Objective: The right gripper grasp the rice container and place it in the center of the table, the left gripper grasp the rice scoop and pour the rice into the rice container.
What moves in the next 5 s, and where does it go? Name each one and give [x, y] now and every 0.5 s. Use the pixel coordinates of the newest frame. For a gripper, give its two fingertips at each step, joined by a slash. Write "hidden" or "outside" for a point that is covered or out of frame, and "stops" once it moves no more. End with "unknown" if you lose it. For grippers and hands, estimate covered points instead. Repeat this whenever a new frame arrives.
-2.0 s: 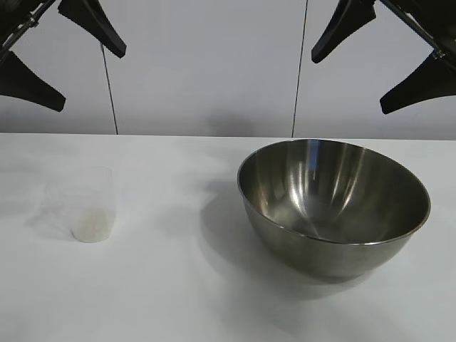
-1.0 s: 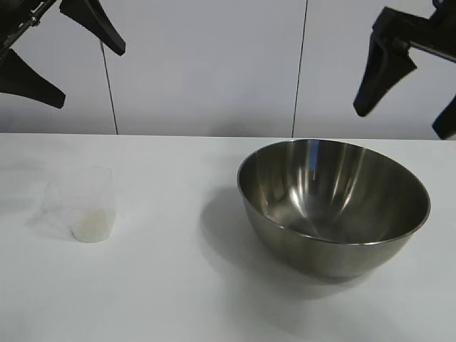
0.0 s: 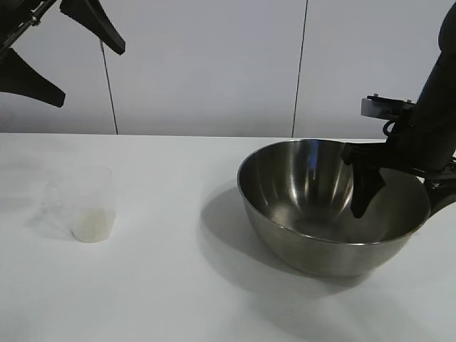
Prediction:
stainless steel bowl: [333, 207] [314, 207] [279, 204] [276, 204] [279, 206] [279, 208] [279, 209] [279, 208] [276, 204] [253, 202] [226, 201]
robot's right gripper: [371, 223]/[408, 228] [384, 216]/[384, 216] [361, 182]/[362, 182] [359, 181]/[359, 181] [363, 192]/[363, 192] [350, 186]/[376, 193] [342, 211]/[368, 219] [338, 221]/[356, 226] [338, 230]/[340, 230] [314, 209]/[315, 209] [292, 216]/[292, 216]

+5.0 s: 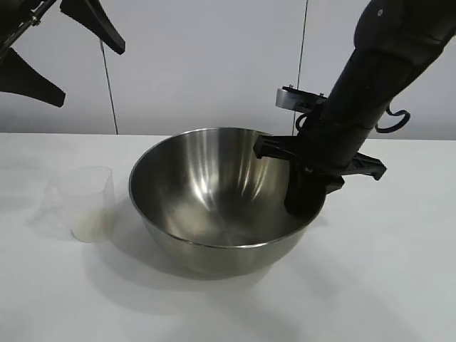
stainless steel bowl: [226, 201] [223, 214] [224, 218] stops
robot's left gripper: [72, 99]/[110, 69] [72, 99]/[110, 69] [72, 99]/[110, 69] [72, 99]/[110, 69] [72, 99]/[110, 69] [72, 99]/[110, 69] [72, 99]/[110, 69] [72, 99]/[110, 69] [81, 84]/[116, 56] [96, 28]/outside [90, 31]/outside
robot's right gripper: [292, 216]/[292, 216] [290, 228]/[293, 228] [291, 182]/[325, 187] [454, 96]/outside outside outside stops

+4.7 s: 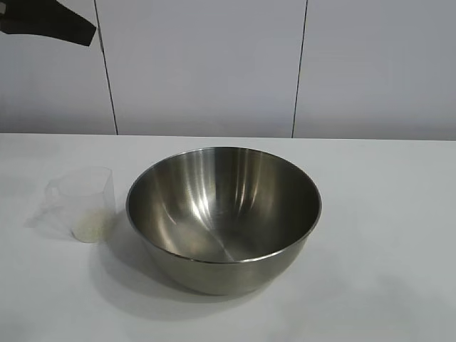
robot's left gripper: [96, 37]/outside [76, 19]/outside outside outside outside outside outside outside outside/[17, 217] outside/[34, 208] [2, 195]/[40, 206]

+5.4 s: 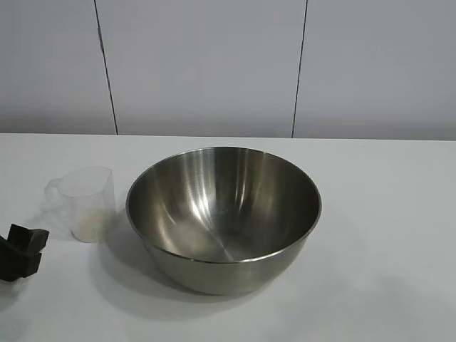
clear plastic rice scoop: [85, 202] [85, 202] [81, 203] [86, 202] [74, 200] [88, 202] [91, 190] [96, 129] [140, 92] [184, 123] [198, 148]
white rice: [93, 225] [93, 225] [89, 226] [92, 225] [81, 223] [93, 224] [96, 212] [101, 151] [133, 116] [173, 140] [191, 155]
robot's left gripper: [7, 233]/[44, 244] [23, 220]/[58, 229] [18, 207]/[53, 216] [29, 196]/[63, 203] [45, 193]/[55, 195] [70, 194]/[71, 194] [73, 181]/[74, 181] [75, 113]/[76, 113] [133, 65]/[133, 66] [198, 84]/[198, 85] [225, 108]/[225, 109]

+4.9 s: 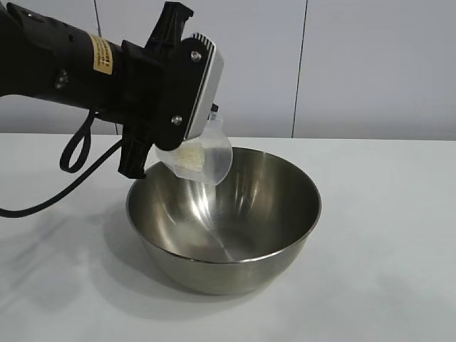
clear plastic rice scoop: [197, 148] [203, 146] [215, 138] [228, 117] [238, 119] [292, 96] hidden [80, 86] [90, 162] [94, 197] [105, 200]
white rice: [187, 156] [204, 154] [214, 194] [222, 239] stops
robot's left gripper: [219, 114]/[218, 115] [237, 115]/[237, 116] [257, 109]/[257, 109] [269, 96]/[268, 96] [281, 98]/[280, 98] [303, 42]/[303, 43] outside [50, 75]/[51, 75] [75, 161]/[76, 162] [76, 192]/[78, 192] [54, 202]/[86, 207]

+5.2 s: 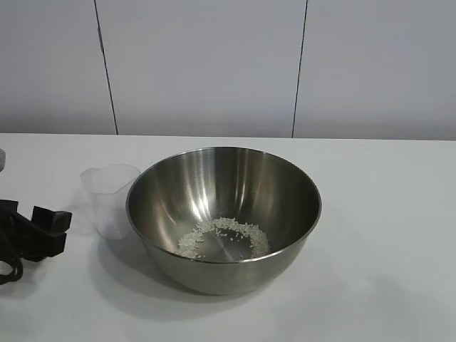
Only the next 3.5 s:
robot's left gripper: [36, 218]/[70, 226] [10, 137]/[46, 152] outside outside stops

